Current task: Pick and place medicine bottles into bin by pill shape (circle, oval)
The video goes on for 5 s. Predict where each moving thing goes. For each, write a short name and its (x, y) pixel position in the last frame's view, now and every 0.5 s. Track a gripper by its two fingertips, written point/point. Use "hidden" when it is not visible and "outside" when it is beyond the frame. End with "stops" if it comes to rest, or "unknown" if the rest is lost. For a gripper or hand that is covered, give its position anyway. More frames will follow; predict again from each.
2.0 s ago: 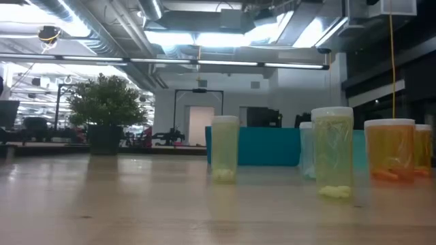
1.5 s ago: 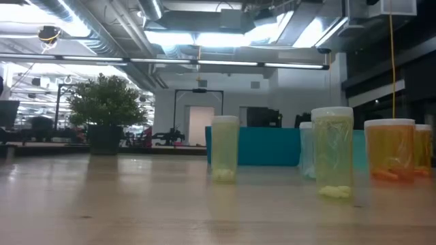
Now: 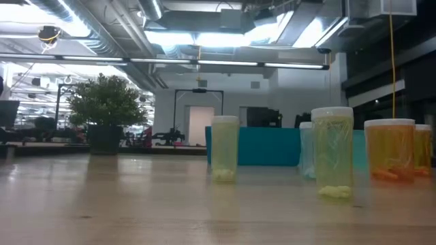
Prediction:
robot's left gripper: outside outside outside outside outside outside outside (191, 17)/(191, 17) (209, 71)/(209, 71) (197, 92)/(197, 92) (201, 92)/(199, 88)
robot's right gripper: outside outside (317, 34)/(315, 37) (306, 58)/(305, 60) (305, 67)/(305, 70) (309, 55)/(309, 58) (311, 55)/(310, 58) (314, 59)/(312, 61) (317, 63)/(315, 65) (318, 56)/(316, 58) (322, 24)/(322, 26)

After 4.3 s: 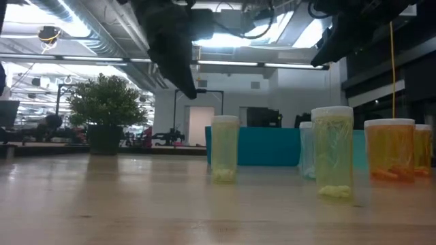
robot's left gripper: (194, 98)/(194, 98) (198, 93)/(197, 91) (200, 111)/(198, 109) (211, 144)/(209, 145) (231, 134)/(230, 135) (232, 123)/(232, 123) (247, 69)/(249, 69) (230, 127)/(233, 128) (229, 132)/(232, 133) (228, 136)/(232, 137) (232, 129)/(237, 130)
robot's right gripper: (316, 63)/(314, 65) (318, 33)/(318, 35) (331, 16)/(331, 19) (335, 19)/(334, 21) stops

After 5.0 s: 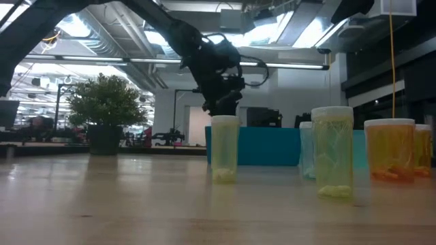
yellow pill bottle: (225, 149) (225, 149) (225, 149) (225, 149) (225, 149) (247, 84) (256, 101) hidden hidden hidden hidden
robot's left gripper: (232, 129)/(237, 130) (232, 94)/(235, 91) (182, 80)/(174, 70) (209, 137)/(200, 138) (233, 134)/(229, 133) (249, 82)/(248, 80) (258, 93)/(260, 93) (253, 127)/(255, 127) (250, 134)/(252, 134) (249, 135)/(252, 135) (262, 115)/(266, 114)
robot's right gripper: (337, 22)/(336, 24) (343, 26)/(342, 27) (346, 28)/(346, 30) stops

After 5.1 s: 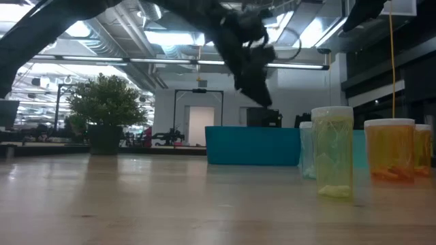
pink pill bottle: hidden hidden hidden hidden hidden (316, 105) (295, 87) (267, 95) hidden hidden hidden
robot's left gripper: (266, 105)/(270, 104) (255, 88)/(252, 82) (288, 125)/(288, 126) (304, 128)/(306, 130) (314, 134)/(317, 137) (314, 136)/(316, 137) (293, 50)/(293, 49) (270, 104)/(271, 104) (269, 136)/(270, 136) stops
robot's right gripper: (349, 30)/(348, 32) (380, 35)/(380, 37) (388, 23)/(387, 26) (383, 22)/(383, 25) stops

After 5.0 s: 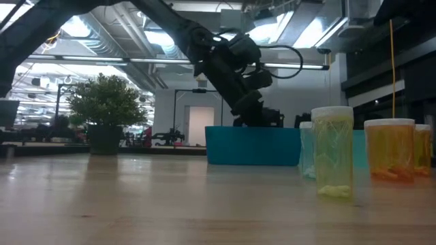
light blue pill bottle: (311, 150) (311, 150) (311, 150) (311, 150) (311, 150) (311, 148) (276, 88) (240, 90) (229, 119) hidden hidden
robot's left gripper: (268, 132)/(271, 134) (278, 85)/(280, 81) (267, 129)/(262, 127) (308, 146)/(308, 149) (316, 141)/(317, 144) (318, 139)/(318, 144) (282, 79)/(281, 80) (236, 79)/(236, 78) (228, 124)/(227, 124) (228, 132)/(228, 133) (229, 141)/(229, 142)

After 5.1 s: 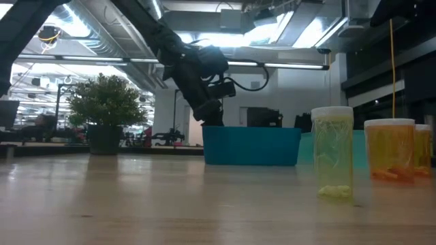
yellow pill bottle: (334, 152) (334, 152) (334, 152) (334, 152) (335, 153) (336, 150) (332, 144) (329, 137) (301, 130) (257, 124) hidden
robot's left gripper: (229, 141)/(229, 142) (240, 122)/(241, 122) (245, 99)/(244, 96) (266, 127)/(263, 128) (290, 137)/(287, 138) (336, 118)/(344, 112) (358, 131)/(374, 125) (356, 130)/(365, 127) (297, 59)/(297, 57) (256, 106)/(257, 106) (253, 136)/(254, 136)

